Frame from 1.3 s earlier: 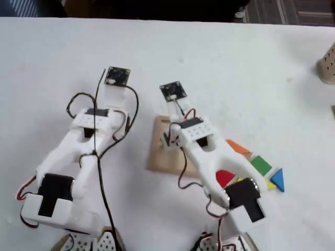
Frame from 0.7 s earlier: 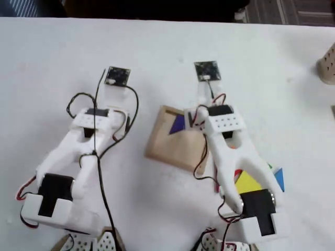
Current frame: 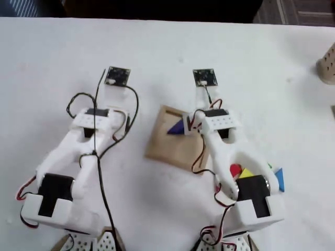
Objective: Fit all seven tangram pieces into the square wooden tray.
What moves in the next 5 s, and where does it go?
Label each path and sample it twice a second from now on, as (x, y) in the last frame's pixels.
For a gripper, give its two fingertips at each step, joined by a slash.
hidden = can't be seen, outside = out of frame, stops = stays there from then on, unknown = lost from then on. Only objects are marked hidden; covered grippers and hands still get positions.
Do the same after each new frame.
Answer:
square wooden tray: (181, 140) (181, 139) (181, 139) (181, 139) (185, 136) (185, 135) (185, 135) (185, 135) (185, 135) (178, 134) (172, 134)
purple triangle: (181, 128) hidden hidden hidden (193, 125) (195, 124) (196, 124) (196, 124) (196, 124) (190, 124) (184, 125)
left gripper: (118, 121)/(112, 120) (119, 121)/(112, 120) (119, 122)/(113, 121) (119, 122)/(113, 121) (119, 122)/(113, 121) (119, 122)/(113, 121) (120, 122)/(114, 121) (151, 130)/(144, 128) (169, 133)/(162, 131) (157, 129)/(151, 127) (147, 129)/(140, 127)
right gripper: (206, 128)/(212, 127) (199, 133)/(205, 132) (192, 139)/(199, 137) (191, 141)/(198, 139) (208, 132)/(214, 131) (207, 126)/(213, 125) (221, 123)/(227, 123) (245, 137)/(251, 138) (253, 147)/(259, 148) (240, 147)/(247, 148) (215, 150)/(222, 149)

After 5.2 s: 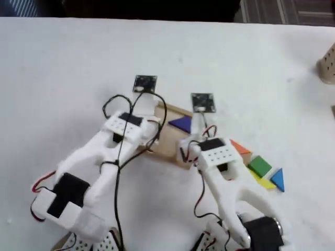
square wooden tray: (172, 134) (174, 137) (176, 140) (173, 145) (168, 154) (166, 158) (169, 157) (174, 154) (179, 151) stops
purple triangle: (184, 125) (184, 127) (185, 129) (183, 133) (174, 140) (169, 144) (173, 142) (179, 140) (184, 137) stops
large yellow triangle: (250, 184) (250, 184) (250, 184) (250, 184) (250, 184) (250, 184) (250, 184) (251, 185) (254, 188) stops
left gripper: (146, 131)/(139, 129) (146, 131)/(139, 129) (146, 131)/(139, 129) (145, 131)/(139, 129) (142, 134)/(135, 133) (140, 137)/(133, 135) (140, 137)/(133, 135) (142, 138)/(135, 136) (146, 139)/(140, 137) (154, 138)/(148, 136) (163, 137)/(156, 134)
right gripper: (205, 152)/(211, 151) (207, 150)/(214, 148) (210, 148)/(216, 146) (209, 153)/(215, 151) (205, 158)/(212, 156) (203, 160)/(209, 157) (208, 158)/(214, 156) (216, 155)/(223, 154) (222, 153)/(228, 152) (226, 152)/(232, 152) (229, 151)/(235, 151)

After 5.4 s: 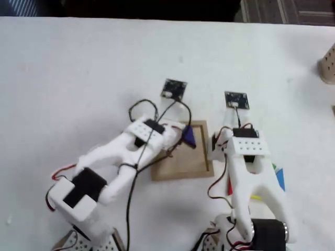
square wooden tray: (181, 151) (181, 151) (181, 150) (184, 149) (192, 150) (198, 153) (201, 153) (201, 153) (201, 152) (202, 152) (192, 149)
purple triangle: (186, 136) (188, 136) (191, 135) (197, 134) (208, 137) (216, 142) (221, 144) hidden hidden hidden (213, 137)
left gripper: (170, 135)/(163, 133) (176, 137)/(170, 135) (179, 134)/(173, 132) (182, 128)/(176, 127) (193, 130)/(186, 129) (201, 133)/(194, 131) (205, 134)/(198, 132) (208, 139)/(202, 136) (211, 143)/(205, 141) (215, 147)/(208, 145) (178, 136)/(172, 134)
right gripper: (232, 151)/(238, 151) (233, 151)/(239, 151) (234, 151)/(240, 151) (234, 151)/(241, 151) (236, 151)/(242, 151) (242, 151)/(248, 152) (252, 151)/(258, 153) (254, 151)/(260, 153) (256, 151)/(262, 153) stops

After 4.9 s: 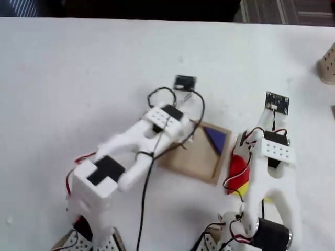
square wooden tray: (196, 150) (179, 145) stops
purple triangle: (216, 138) (198, 132) (198, 132) (198, 132) (198, 132) (198, 132) (198, 132) (198, 132) (198, 132) (198, 132) hidden
orange parallelogram: hidden hidden hidden (251, 142) (251, 142) (251, 142) (250, 139) (249, 136) (246, 135) (243, 127) (220, 130)
left gripper: (182, 137)/(175, 135) (164, 133)/(158, 132) (148, 124)/(142, 123) (137, 121)/(131, 119) (137, 121)/(131, 119) (137, 120)/(131, 118) (137, 119)/(131, 118) (137, 119)/(131, 118) (137, 121)/(131, 119) (137, 121)/(131, 119) (122, 116)/(116, 115)
right gripper: (258, 152)/(264, 153) (258, 152)/(264, 153) (257, 150)/(265, 153) (256, 137)/(273, 147) (251, 135)/(268, 145) (244, 124)/(260, 133) (245, 124)/(259, 133) (243, 130)/(256, 139) (242, 129)/(252, 136) (241, 120)/(251, 127) (216, 125)/(227, 127)

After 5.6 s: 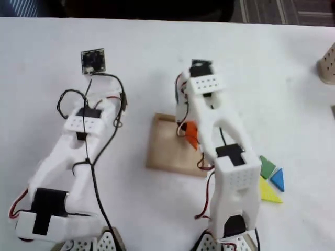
orange parallelogram: (192, 133) (192, 144) (194, 146) (193, 145) (192, 145) (195, 146) (200, 150) (200, 150) (199, 149) (200, 150) (204, 152)
left gripper: (104, 110)/(98, 110) (104, 110)/(98, 110) (104, 110)/(98, 110) (133, 123)/(126, 122) (165, 138)/(158, 136) (180, 147)/(174, 145) (188, 153)/(181, 150) (189, 155)/(183, 152) (186, 145)/(179, 143) (189, 141)/(183, 139) (195, 148)/(189, 146)
right gripper: (186, 130)/(198, 128) (185, 140)/(197, 138) (184, 141)/(201, 139) (216, 149)/(233, 149) (250, 157)/(266, 160) (255, 159)/(270, 163) stops

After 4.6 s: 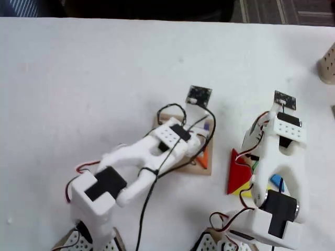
left gripper: (192, 144)/(186, 142) (196, 150)/(190, 147) (169, 130)/(162, 129) (141, 112)/(135, 112) (118, 103)/(111, 103) (115, 103)/(108, 103) (114, 106)/(108, 106) stops
right gripper: (255, 159)/(270, 162) (255, 159)/(270, 162) (255, 161)/(270, 164) (255, 163)/(270, 167) (252, 165)/(268, 169) (248, 158)/(263, 161) (245, 157)/(260, 158) (243, 157)/(258, 159) (242, 158)/(256, 160) (243, 158)/(255, 160) (245, 159)/(256, 160)

